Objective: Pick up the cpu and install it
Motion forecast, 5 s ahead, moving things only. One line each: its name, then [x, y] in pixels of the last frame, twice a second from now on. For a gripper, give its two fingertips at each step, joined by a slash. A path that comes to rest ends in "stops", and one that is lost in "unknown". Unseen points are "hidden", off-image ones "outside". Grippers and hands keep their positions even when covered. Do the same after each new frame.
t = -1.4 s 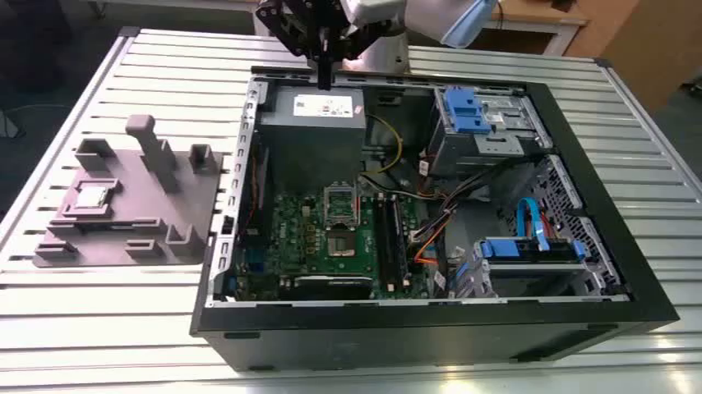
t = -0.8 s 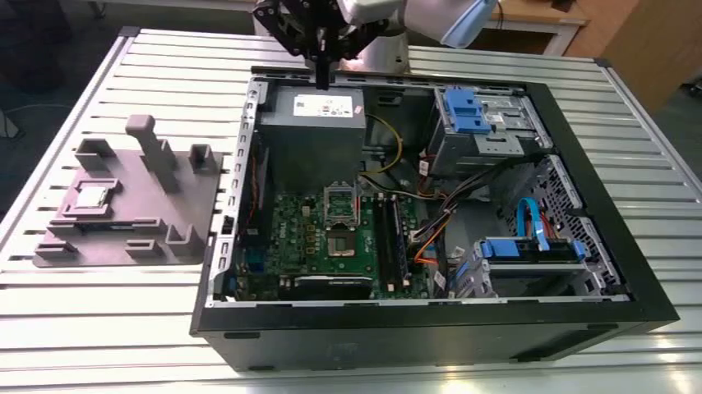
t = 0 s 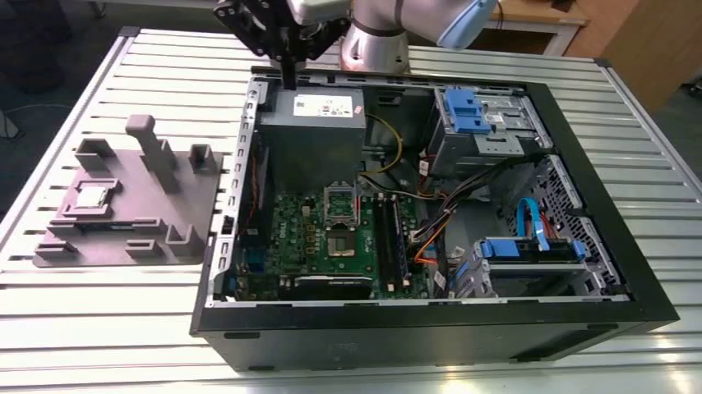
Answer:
gripper: [293, 88]/[292, 88] [272, 89]/[272, 89] [254, 88]/[253, 88] [234, 87]/[233, 87] [213, 87]/[213, 87] [193, 88]/[192, 88] [172, 88]/[171, 88] [151, 88]/[151, 88] [131, 88]/[130, 88] [110, 88]/[109, 88] [88, 88]/[88, 88]

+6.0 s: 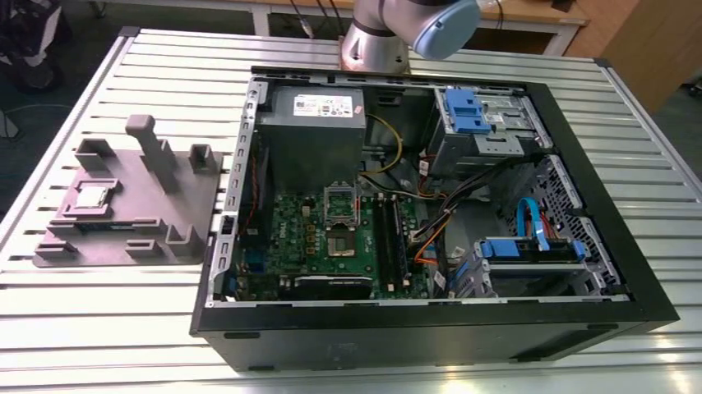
gripper: [45, 88]/[45, 88] [26, 88]/[25, 88] [25, 88]/[24, 88] [24, 88]/[24, 88] [30, 88]/[18, 88] [39, 88]/[7, 86] [46, 87]/outside [51, 88]/outside [56, 94]/outside [59, 102]/outside [62, 110]/[0, 110]

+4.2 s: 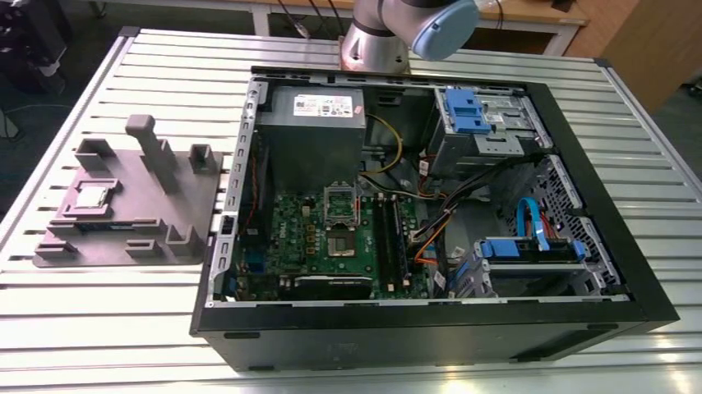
gripper: [58, 97]/outside [60, 106]/outside [64, 112]/[3, 112] [68, 118]/[7, 118] [71, 124]/[11, 124] [75, 129]/[17, 129] [79, 134]/[22, 135] [81, 141]/[24, 142] [83, 146]/[26, 149] [87, 152]/[30, 155] [90, 159]/[35, 160]

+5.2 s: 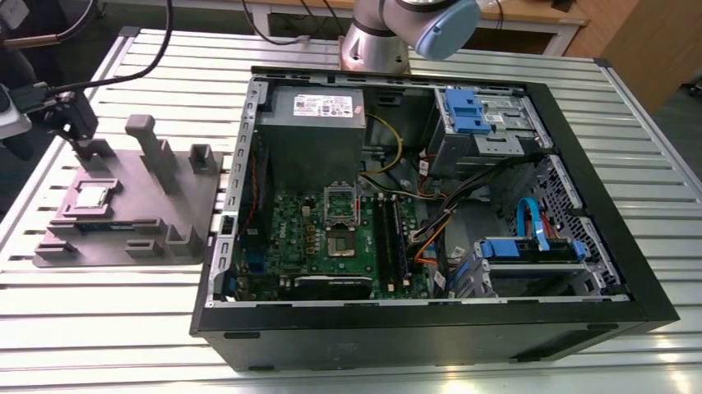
gripper: [90, 162]/[36, 163] [93, 168]/[39, 170] [96, 173]/[43, 174] [99, 177]/[47, 178] [103, 181]/[52, 182] [106, 185]/[56, 186] [109, 189]/[59, 190] [112, 193]/[63, 194] [115, 195]/[67, 196] stops

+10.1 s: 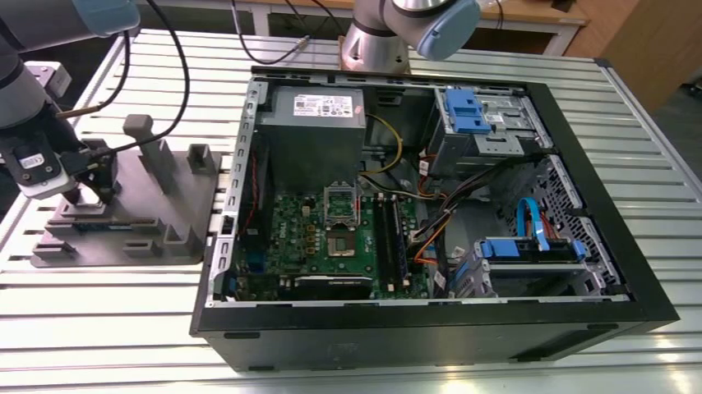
silver square CPU: [89, 197] [88, 195] [87, 192] [84, 190] [83, 189] [82, 187] [81, 185] [79, 183] [76, 180] [73, 176] [70, 173]
gripper: [110, 203]/[83, 204] [109, 202]/[83, 203] [108, 201]/[81, 201] [106, 199]/[79, 199] [104, 196]/[77, 197] [103, 194]/[75, 195] [103, 194]/[75, 195] [102, 193]/[74, 193] [99, 189]/[70, 190] [95, 185]/[66, 186] [92, 181]/[63, 182]

